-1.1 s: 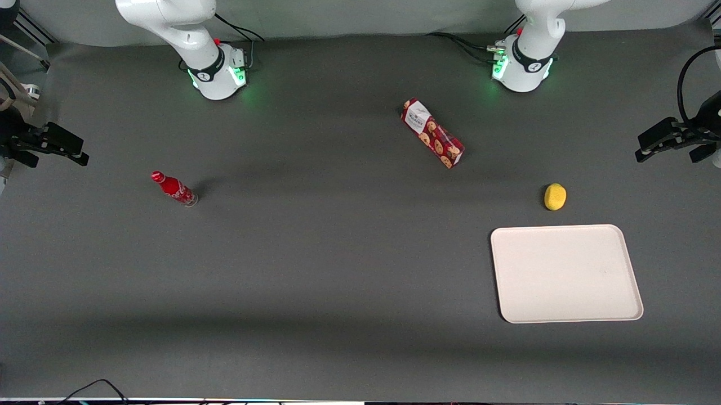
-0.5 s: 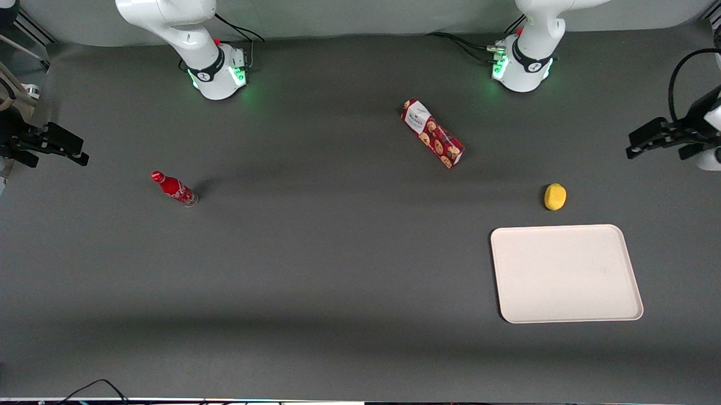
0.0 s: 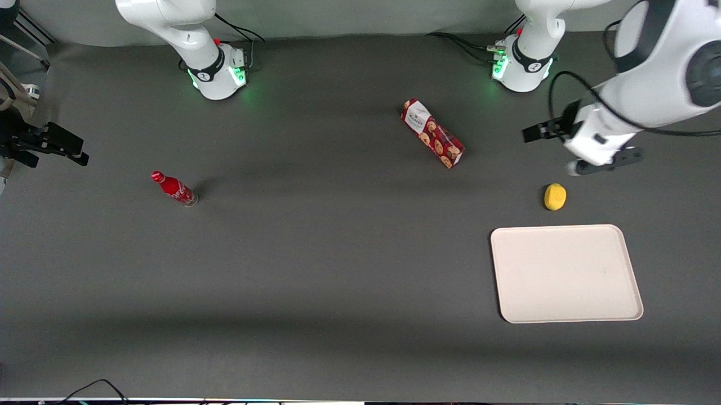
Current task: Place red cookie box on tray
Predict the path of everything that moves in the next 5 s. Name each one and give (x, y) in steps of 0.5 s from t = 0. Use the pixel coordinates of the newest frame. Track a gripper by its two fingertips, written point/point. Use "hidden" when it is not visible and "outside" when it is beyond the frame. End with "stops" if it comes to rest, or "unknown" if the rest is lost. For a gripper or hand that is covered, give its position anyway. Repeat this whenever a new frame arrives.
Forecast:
red cookie box: (433, 133) (433, 133) (433, 133) (433, 133) (432, 133) (430, 135) (434, 144) (473, 168) (578, 208) (651, 248) (627, 262)
gripper: (527, 137)/(565, 128) (462, 137)/(491, 122) (432, 140)/(455, 123) (421, 136)/(441, 120) (417, 135)/(434, 121) (423, 130)/(426, 128) (422, 133)/(423, 132) (458, 157)/(460, 156) (574, 196)/(576, 196) (648, 238)/(651, 238) (622, 253)/(624, 253)

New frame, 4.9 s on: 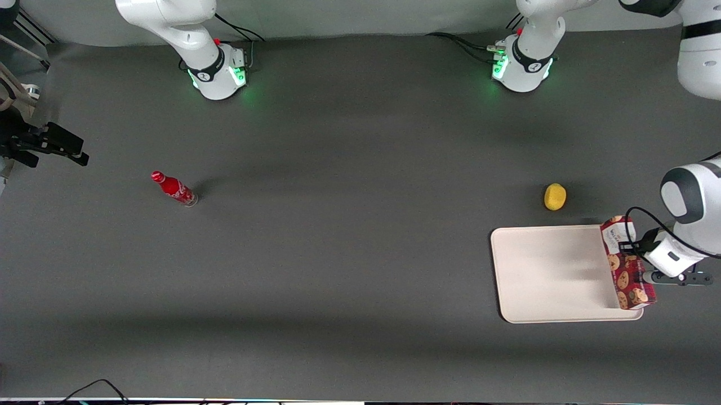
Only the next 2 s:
gripper: (624, 253)/(626, 253) (620, 256)/(622, 256) (619, 262)/(645, 260) (630, 238)/(667, 236) (625, 163)/(671, 162)

